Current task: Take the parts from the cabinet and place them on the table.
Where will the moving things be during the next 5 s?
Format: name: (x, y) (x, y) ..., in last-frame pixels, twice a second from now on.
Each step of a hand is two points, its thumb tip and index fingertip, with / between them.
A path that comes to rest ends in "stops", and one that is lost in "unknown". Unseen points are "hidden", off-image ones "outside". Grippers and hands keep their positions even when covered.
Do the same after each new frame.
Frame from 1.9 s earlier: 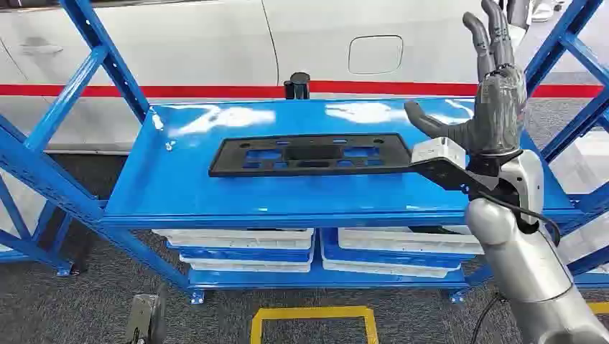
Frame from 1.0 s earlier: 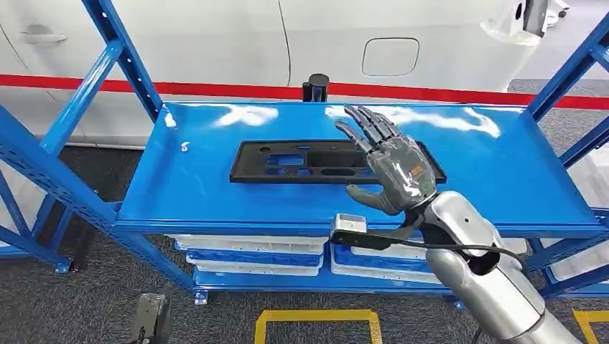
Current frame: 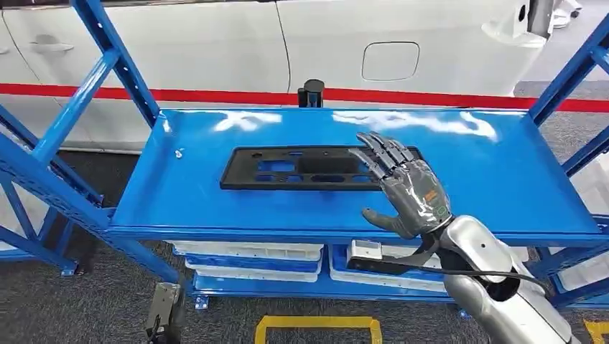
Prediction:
black license plate bracket: (327, 168) (336, 173) (341, 176) (342, 176) (343, 176) (337, 182) (345, 190) (357, 198) stops
right robot hand: (363, 211)/(350, 150) (365, 213)/(354, 151) (367, 213)/(358, 152) (370, 212)/(360, 150) (373, 211)/(363, 149) (380, 215)/(371, 154) (377, 228)/(363, 168) (370, 244)/(350, 185) (358, 265)/(337, 206) (370, 253)/(356, 199) (381, 253)/(374, 200)
left robot hand: (187, 291)/(181, 277) (188, 294)/(181, 282) (190, 296)/(182, 284) (191, 297)/(184, 283) (190, 297)/(183, 284) (193, 294)/(187, 280) (194, 291)/(187, 277) (195, 290)/(187, 275) (209, 288)/(203, 275) (210, 291)/(205, 278) (212, 294)/(207, 281)

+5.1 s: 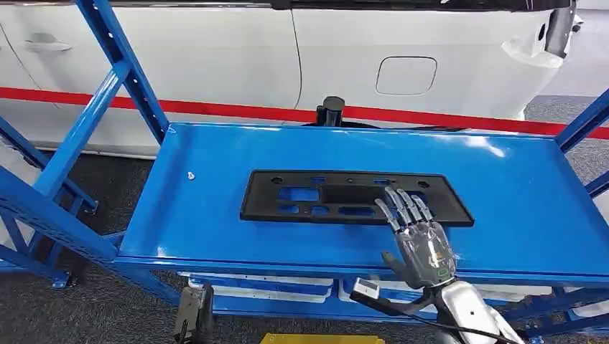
black license plate bracket: (354, 198) (353, 197) (351, 194) (362, 194) (367, 192) (403, 184) (478, 207) (525, 232) (531, 219) (524, 189) (513, 175)
right robot hand: (383, 254)/(377, 201) (379, 228)/(376, 182) (379, 210)/(375, 182) (386, 211)/(382, 193) (392, 209)/(387, 193) (437, 215)/(430, 187) (522, 249)/(518, 199) (572, 280)/(582, 214) (576, 280)/(595, 207) (574, 262)/(588, 190) (562, 248)/(570, 186)
left robot hand: (212, 295)/(207, 282) (217, 293)/(212, 280) (222, 288)/(216, 276) (227, 283)/(220, 274) (224, 283)/(217, 273) (218, 280)/(206, 272) (212, 282)/(190, 275) (209, 295)/(184, 283) (206, 307)/(181, 290) (206, 313)/(180, 296) (204, 317)/(176, 304)

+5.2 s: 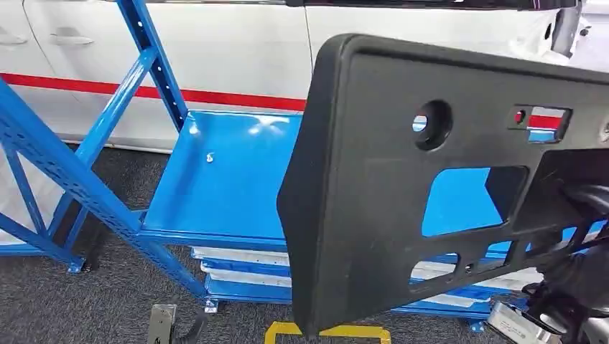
black license plate bracket: (509, 176) (497, 164) (490, 169) (486, 175) (487, 173) (488, 169) (487, 161) (486, 155) (490, 150) (495, 163) (500, 177)
right robot hand: (557, 247)/(563, 189) (542, 241)/(551, 187) (534, 246)/(541, 198) (528, 253)/(533, 211) (524, 257)/(529, 220) (520, 256)/(527, 220) (515, 248)/(522, 213) (509, 244)/(518, 209) (500, 241)/(516, 210) (507, 255)/(522, 225) (513, 269)/(528, 239)
left robot hand: (202, 319)/(174, 308) (200, 312)/(173, 291) (196, 305)/(170, 284) (191, 298)/(166, 279) (186, 296)/(160, 277) (181, 296)/(154, 278) (177, 297)/(148, 279) (171, 297)/(141, 280) (164, 298)/(133, 282) (162, 292)/(131, 276) (160, 286)/(128, 270)

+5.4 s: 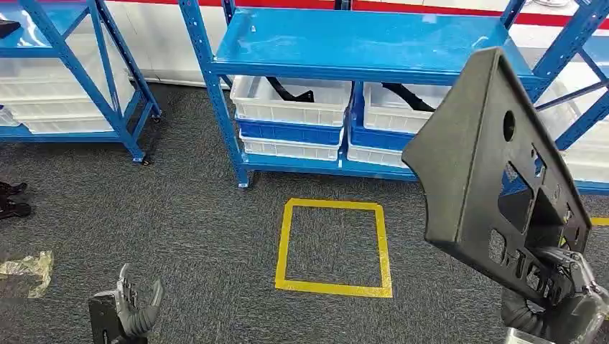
black license plate bracket: (504, 187) (504, 185) (502, 189) (500, 191) (502, 185) (504, 180) (508, 177) (510, 171) (509, 167) (506, 165) (527, 160)
right robot hand: (519, 280)/(533, 251) (516, 279)/(531, 250) (515, 281)/(529, 254) (514, 284)/(527, 256) (515, 281)/(529, 255) (516, 279)/(530, 253) (518, 278)/(533, 251) (519, 274)/(536, 247) (518, 270)/(535, 243) (517, 269)/(533, 241) (521, 263)/(540, 240)

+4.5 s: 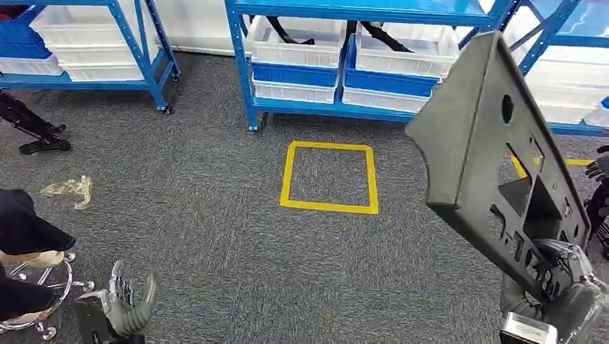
black license plate bracket: (506, 165) (527, 160) (530, 152) (522, 159) (514, 165) (521, 168) (537, 182) (557, 203) (568, 220) (561, 224) (557, 226)
right robot hand: (517, 269)/(533, 241) (521, 263)/(540, 240) (521, 254)/(542, 233) (512, 252)/(533, 235) (502, 251)/(523, 237) (501, 250)/(523, 240) (501, 258)/(526, 249) (501, 272)/(529, 261) (501, 287)/(531, 273) (497, 293)/(529, 277) (492, 294)/(523, 277)
left robot hand: (151, 275)/(119, 261) (154, 278)/(122, 263) (147, 278)/(113, 264) (140, 282)/(105, 270) (134, 286)/(98, 275) (130, 286)/(95, 276) (133, 289)/(98, 278) (138, 293)/(105, 281) (139, 298)/(105, 285) (133, 303)/(97, 290) (130, 308)/(95, 292)

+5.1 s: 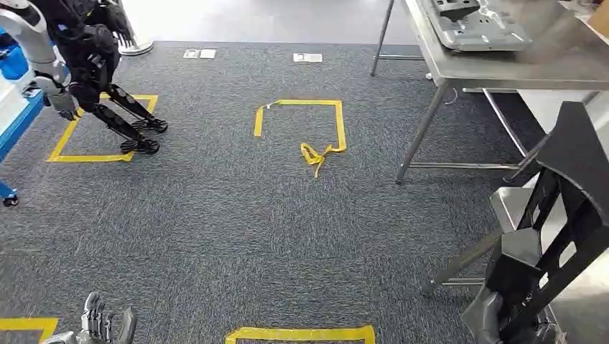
black license plate bracket: (557, 226) (549, 225) (553, 224) (557, 223) (558, 221) (560, 220) (553, 207) (546, 195) (522, 186) (513, 189) (504, 185)
right robot hand: (491, 294)/(522, 277) (489, 296)/(520, 277) (495, 297)/(524, 277) (500, 296)/(529, 278) (501, 293)/(529, 275) (510, 292)/(538, 274) (526, 289)/(553, 271) (542, 286)/(568, 268) (540, 277)/(555, 252) (538, 276)/(546, 250) (535, 273)/(540, 244)
left robot hand: (129, 309)/(95, 293) (132, 308)/(97, 294) (134, 303)/(98, 289) (135, 297)/(99, 284) (137, 296)/(101, 283) (144, 291)/(108, 278) (148, 287)/(114, 273) (153, 282)/(121, 267) (167, 283)/(139, 263) (170, 280)/(144, 261) (174, 283)/(150, 264)

